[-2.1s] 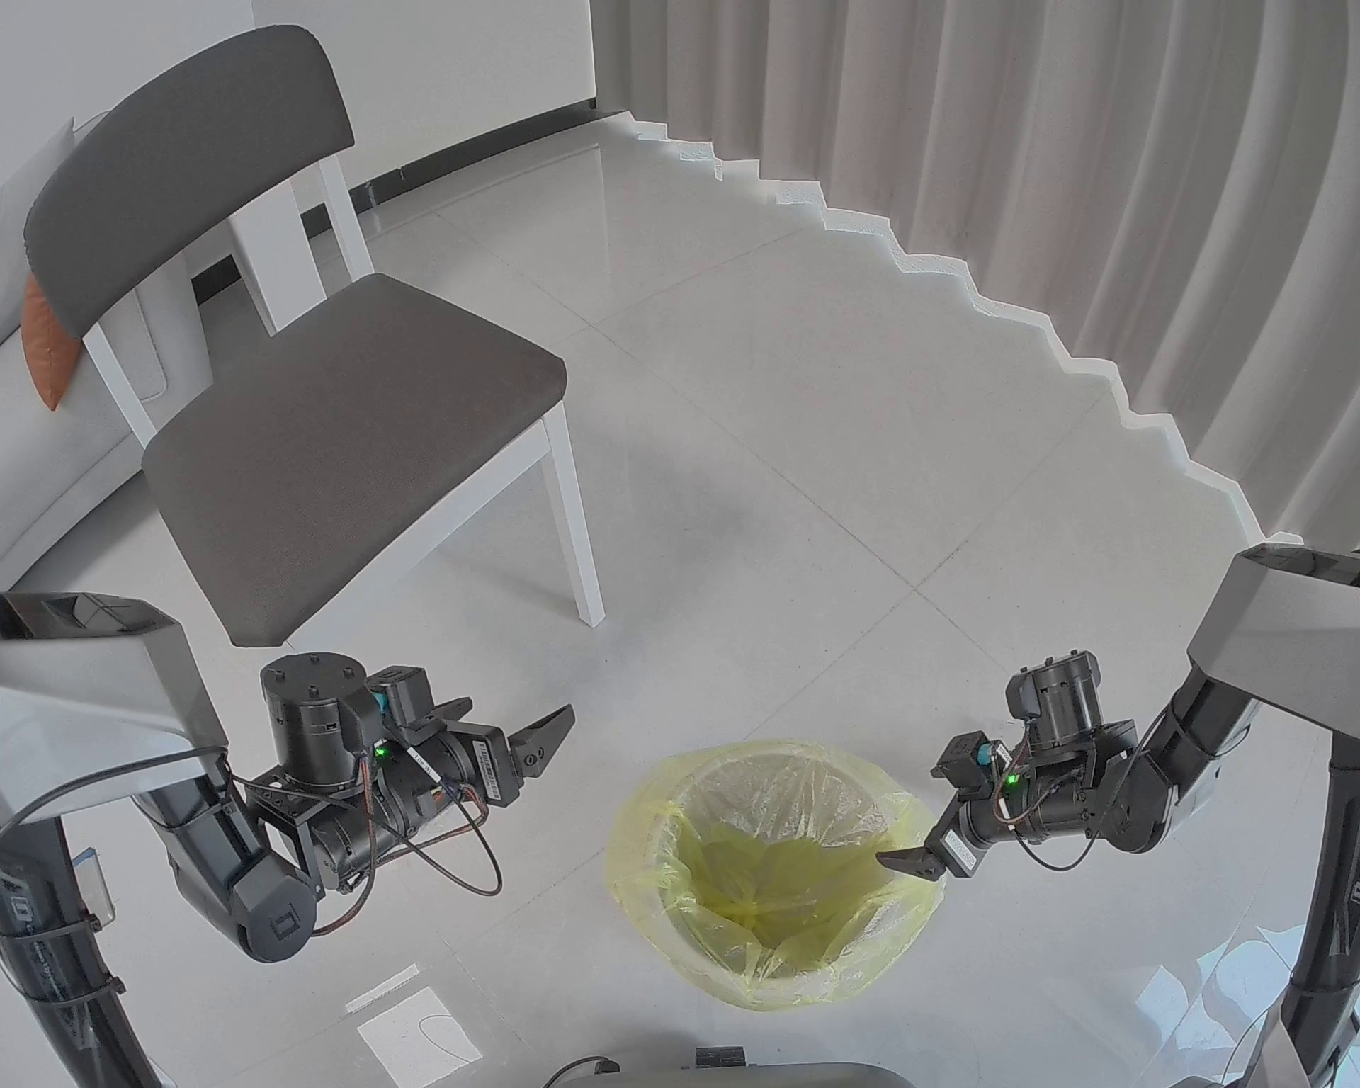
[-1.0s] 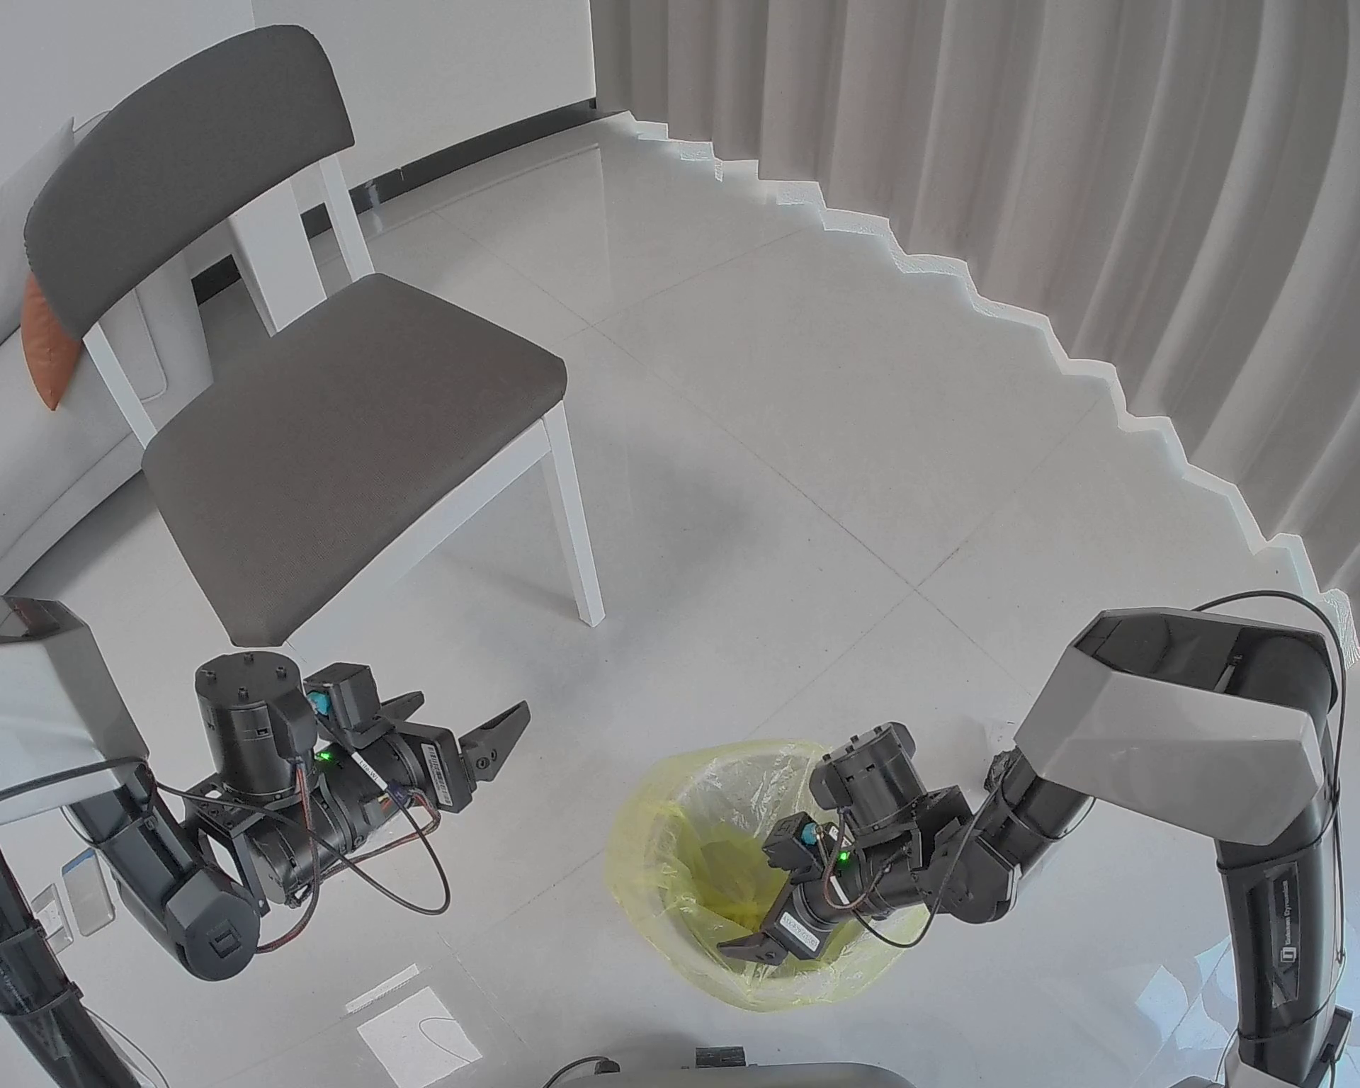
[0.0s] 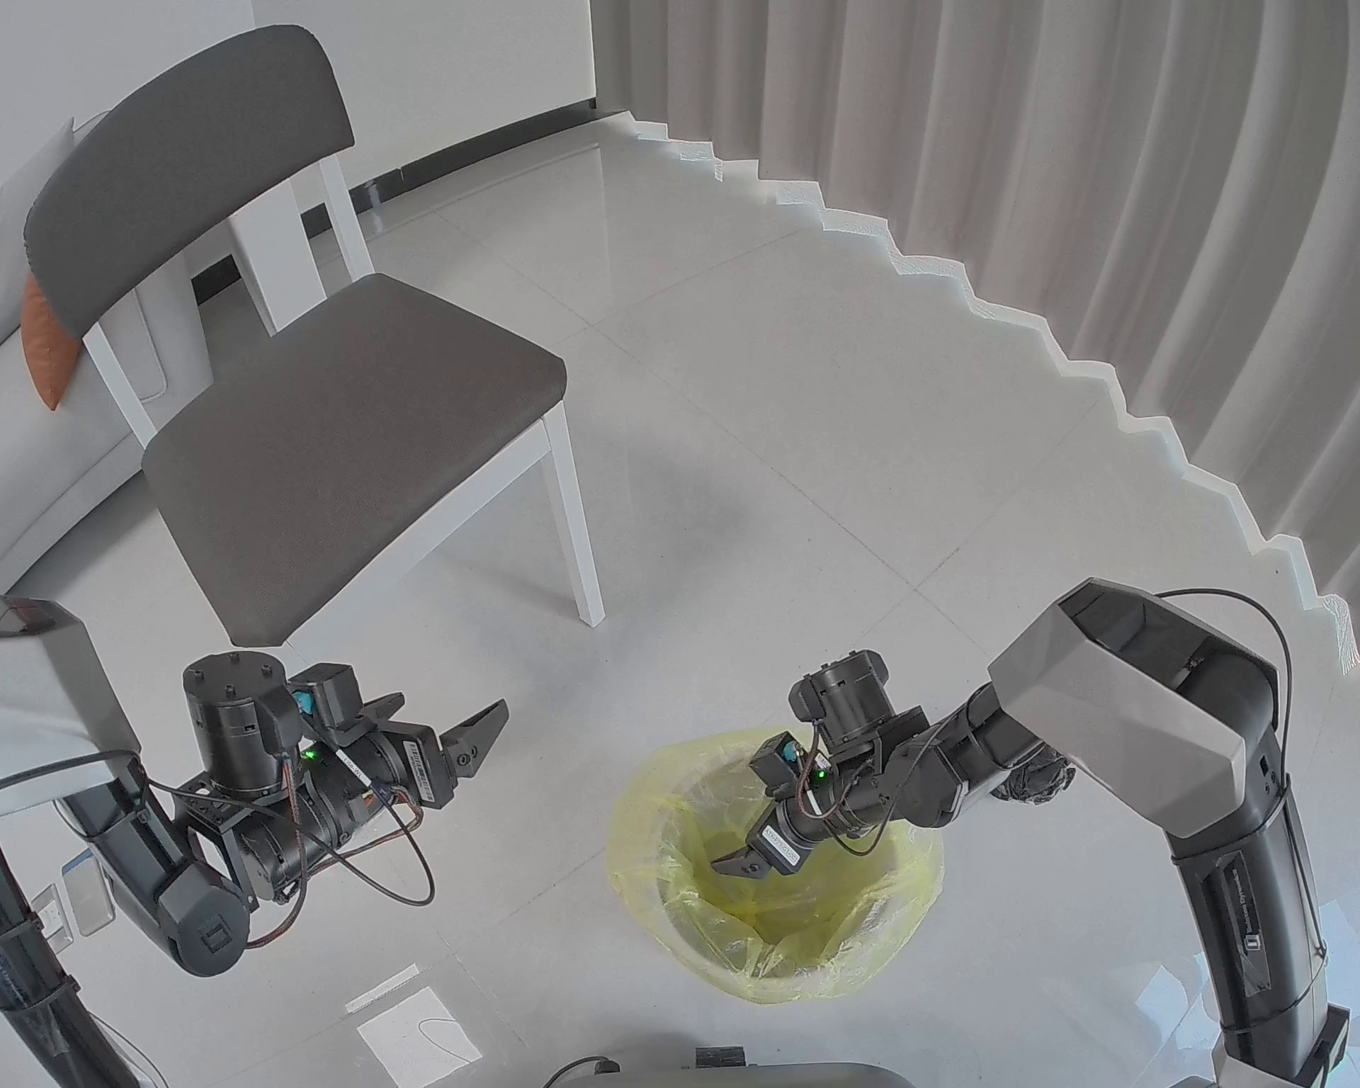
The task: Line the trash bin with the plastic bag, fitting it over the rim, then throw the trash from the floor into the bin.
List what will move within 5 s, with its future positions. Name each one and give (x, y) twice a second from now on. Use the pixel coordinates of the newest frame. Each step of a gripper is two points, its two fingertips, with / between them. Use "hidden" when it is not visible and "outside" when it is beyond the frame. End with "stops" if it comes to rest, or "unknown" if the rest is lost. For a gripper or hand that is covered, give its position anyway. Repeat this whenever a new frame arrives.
robot's left gripper: (406, 703)/(505, 715) (402, 700)/(502, 713) (380, 685)/(480, 698) (327, 657)/(427, 673) (361, 646)/(465, 665) (409, 637)/(508, 655) (431, 652)/(531, 671) (418, 650)/(517, 663) (407, 648)/(503, 658) (398, 656)/(494, 666) (393, 658)/(487, 662)
robot's right gripper: (716, 860)/(769, 793) (729, 888)/(782, 811) (841, 827)/(907, 748) (989, 760)/(1062, 699) (1037, 756)/(1109, 713) (1063, 769)/(1132, 736) (1065, 784)/(1134, 750) (1033, 778)/(1098, 746) (1004, 766)/(1066, 736) (1010, 756)/(1063, 731) (1040, 751)/(1043, 750)

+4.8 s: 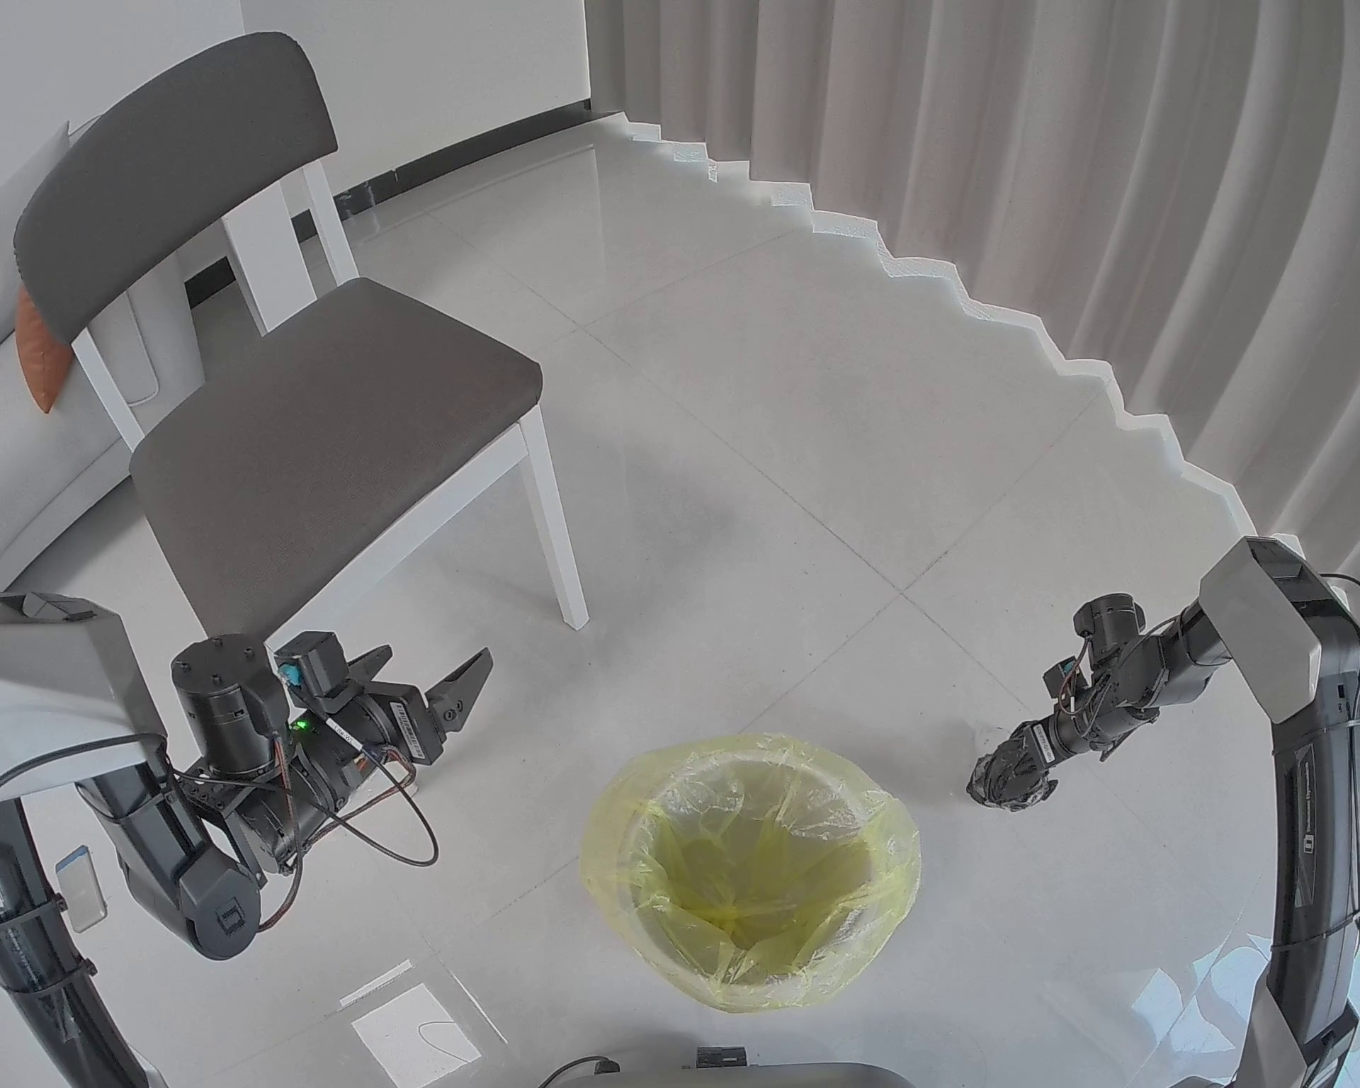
crumpled black plastic bag: (1012, 769) (1030, 745) (1041, 701) (980, 697) (873, 729) (823, 779) (809, 841) (795, 903) (768, 892) (745, 872) (751, 887)
clear plastic wrapper: (990, 746) (1008, 719) (1011, 672) (936, 663) (819, 687) (765, 738) (756, 805) (746, 873) (724, 870) (706, 856) (715, 864)
robot's left gripper: (393, 656)/(489, 664) (386, 658)/(479, 661) (383, 662)/(476, 664) (383, 674)/(477, 676) (395, 674)/(493, 678) (340, 623)/(435, 616) (318, 609)/(410, 594) (320, 612)/(411, 596) (313, 611)/(404, 593) (310, 615)/(400, 594) (302, 626)/(391, 605)
robot's right gripper: (1037, 750)/(1040, 749) (1059, 738)/(1062, 737) (1092, 668)/(1095, 666) (1101, 623)/(1105, 619) (975, 676)/(979, 669) (835, 814)/(839, 808) (808, 887)/(812, 882) (817, 935)/(820, 930) (722, 863)/(725, 858) (767, 828)/(770, 823) (761, 879)/(764, 875)

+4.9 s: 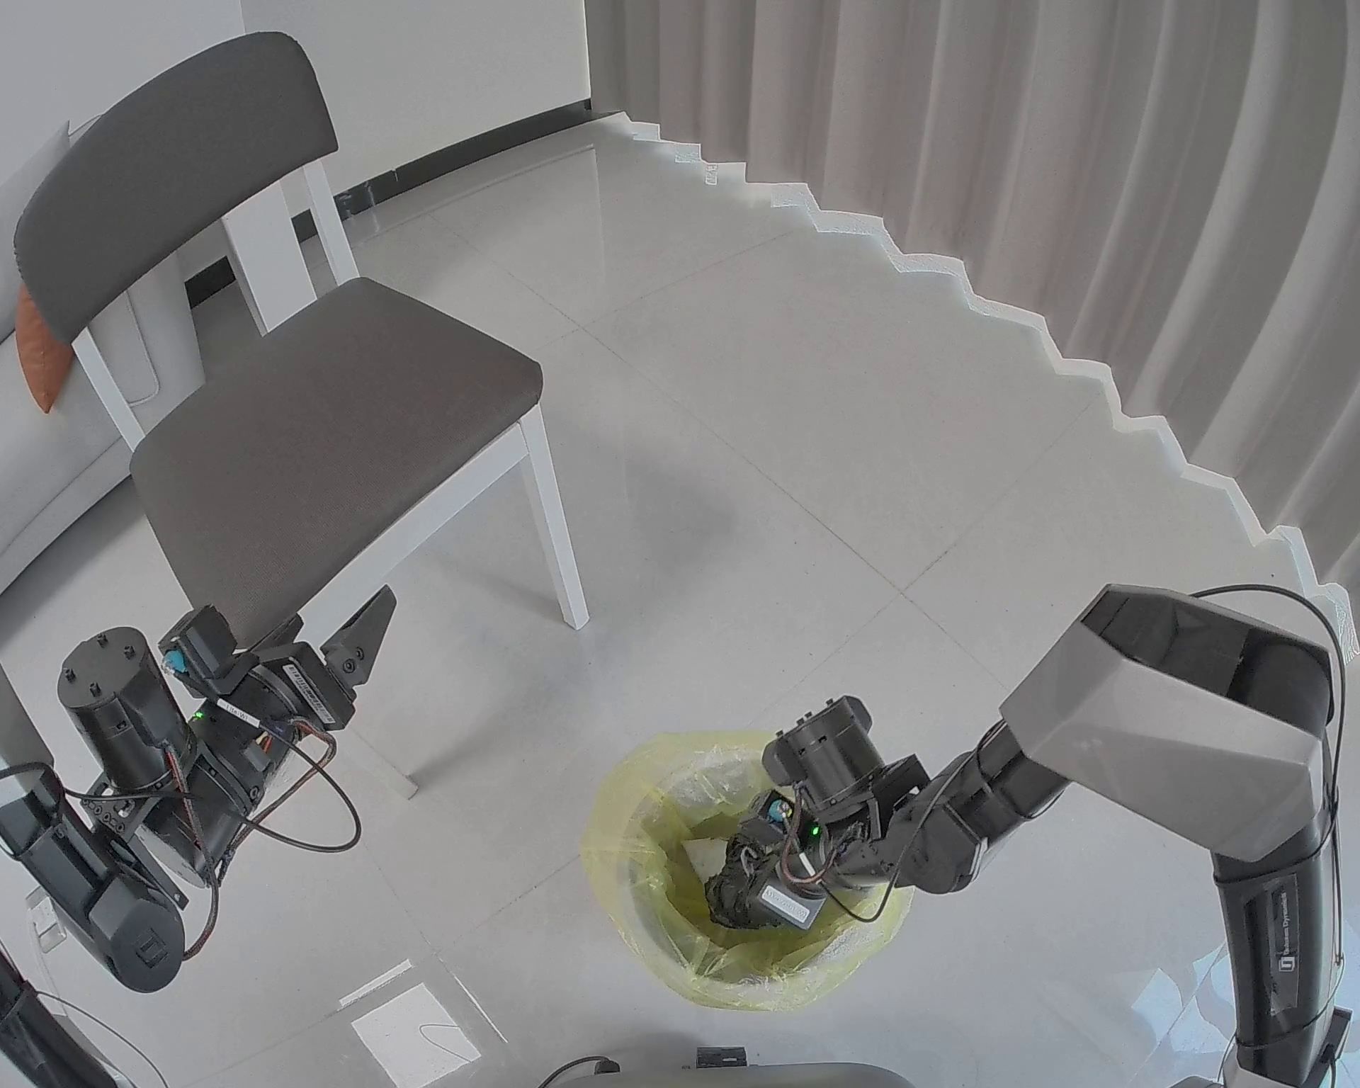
crumpled black plastic bag: (752, 882) (746, 909) (758, 909) (769, 908) (780, 903) stops
clear plastic wrapper: (714, 861) (718, 880) (730, 878) (738, 875) stops
robot's left gripper: (303, 625)/(392, 604) (301, 627)/(388, 604) (301, 621)/(388, 598) (303, 624)/(391, 601) (299, 624)/(387, 601) (303, 631)/(394, 614) (347, 676)/(449, 701) (363, 741)/(459, 812) (139, 686)/(215, 769) (11, 844)/(78, 937) (47, 901)/(129, 939)
robot's right gripper: (764, 865)/(767, 861) (758, 893)/(760, 889) (731, 933)/(780, 852) (733, 905)/(783, 819) (716, 912)/(772, 828) (721, 886)/(786, 803) (814, 774)/(911, 684) (1173, 664)/(1259, 615) (1317, 752)/outside (1329, 859)/outside (1318, 875)/outside

